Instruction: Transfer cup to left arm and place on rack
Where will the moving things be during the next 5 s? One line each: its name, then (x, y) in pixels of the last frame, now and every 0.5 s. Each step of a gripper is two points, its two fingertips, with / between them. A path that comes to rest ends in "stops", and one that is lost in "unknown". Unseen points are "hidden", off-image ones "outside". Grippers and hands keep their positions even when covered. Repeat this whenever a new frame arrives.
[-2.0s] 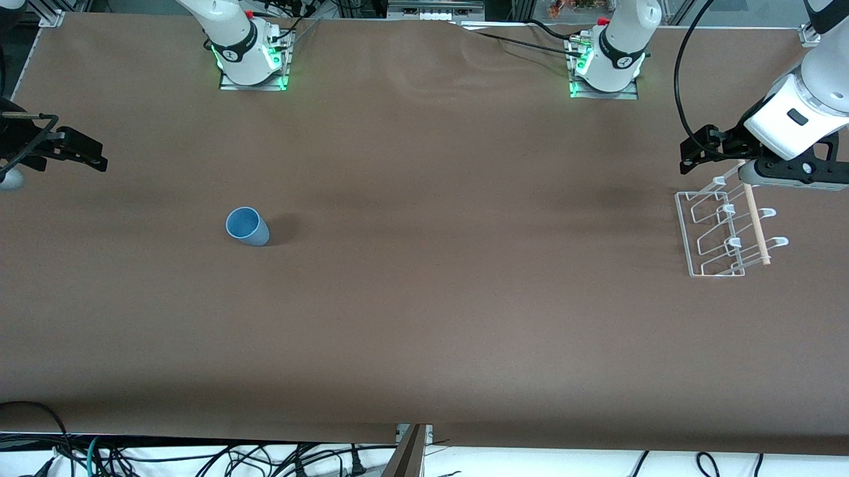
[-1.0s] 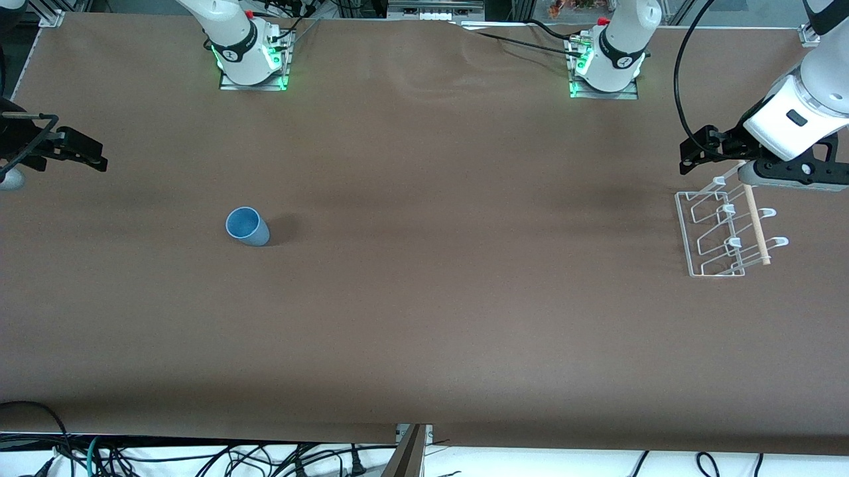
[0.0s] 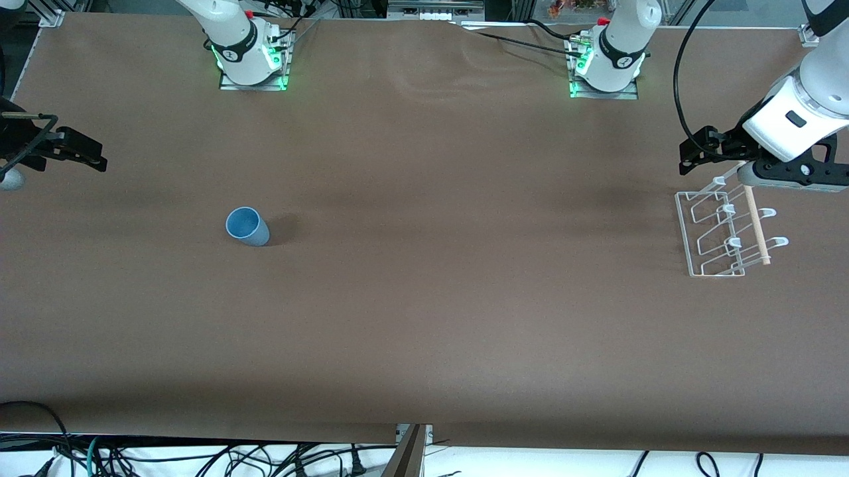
blue cup: (247, 227) (247, 227) (247, 227) (247, 227) (247, 227) (247, 227) (247, 226) (248, 223) (291, 223) (334, 223) (392, 218)
robot's left gripper: (682, 170)/(735, 175) (681, 170)/(734, 175) (677, 169)/(730, 175) (676, 168)/(729, 174) (675, 168)/(729, 174) (678, 168)/(731, 174) (677, 168)/(731, 174) (676, 168)/(730, 174) (676, 168)/(729, 174) (675, 167)/(728, 173) (638, 156)/(687, 167)
robot's right gripper: (47, 166)/(103, 166) (74, 192)/(126, 192) (127, 215)/(174, 211) (170, 220)/(213, 217) (193, 220)/(231, 218) (204, 221)/(240, 219) (212, 225)/(242, 223) (228, 225)/(231, 224) (229, 235)/(231, 235) (293, 232)/(295, 232) (374, 221)/(376, 220)

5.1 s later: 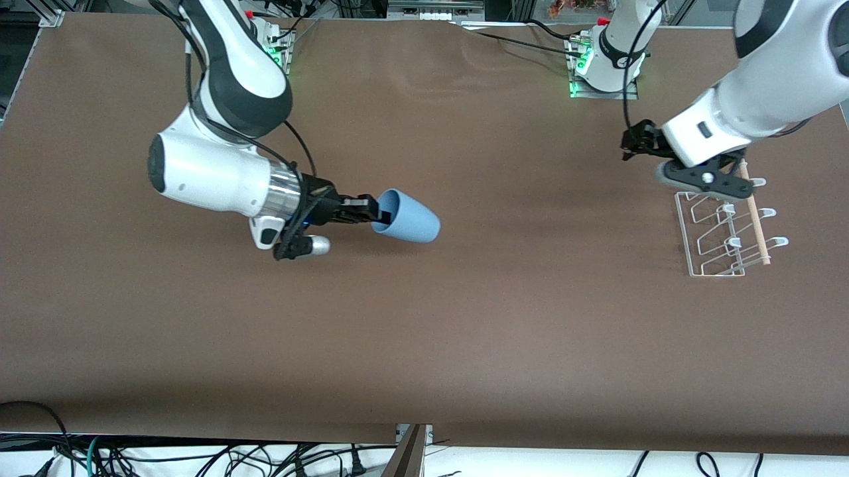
blue cup: (406, 216) (462, 202) (490, 195) (496, 193) (495, 193) (494, 194) (497, 194) (501, 189) hidden hidden hidden
robot's left gripper: (625, 155)/(673, 169) (580, 143)/(615, 180) (549, 159)/(572, 208) (513, 181)/(523, 230) (502, 177)/(507, 224) (499, 183)/(502, 221) (501, 184)/(505, 222) (522, 177)/(526, 215) (611, 170)/(617, 206) (684, 174)/(694, 207) (727, 150)/(753, 177)
robot's right gripper: (388, 220)/(390, 219) (441, 207)/(443, 206) (470, 202)/(472, 201) (474, 199)/(476, 198) (474, 199)/(476, 198) (474, 199)/(475, 199) (458, 206)/(474, 200) (364, 228)/(394, 217) (277, 250)/(313, 235) (183, 254)/(227, 240) (75, 207)/(129, 200)

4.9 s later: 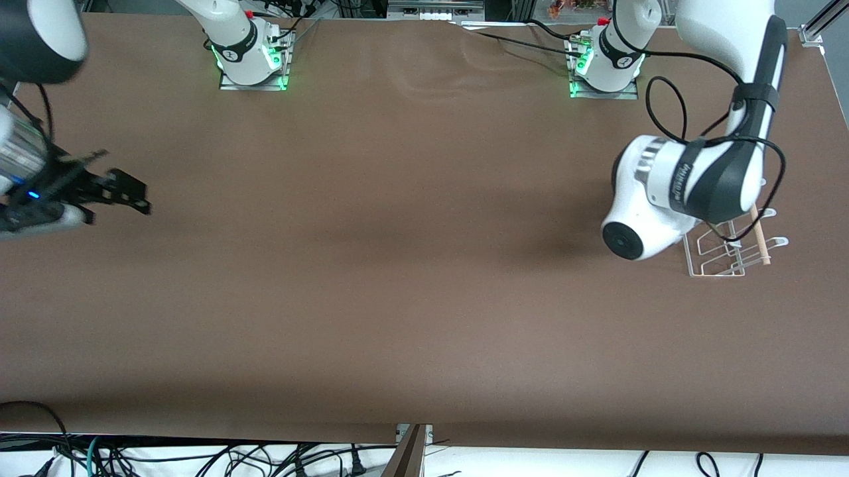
blue cup: hidden (748, 155) (744, 156) (734, 156) (730, 156) (730, 158) (730, 160) hidden hidden hidden hidden
robot's left gripper: (724, 153)/(747, 182) (736, 143)/(767, 163) (734, 145)/(765, 162) (719, 147)/(750, 162) (716, 148)/(747, 162) (717, 150)/(748, 164) (715, 152)/(747, 166) (711, 152)/(750, 170) (692, 155)/(735, 168) (664, 165)/(710, 175) (662, 181)/(712, 193)
robot's right gripper: (90, 216)/(142, 208) (39, 176)/(96, 173) (51, 160)/(106, 162) (51, 158)/(105, 162) (48, 162)/(103, 166) (45, 166)/(100, 170) (45, 166)/(100, 170) (45, 166)/(100, 170) (45, 166)/(100, 170) (47, 166)/(102, 170) (53, 167)/(106, 170)

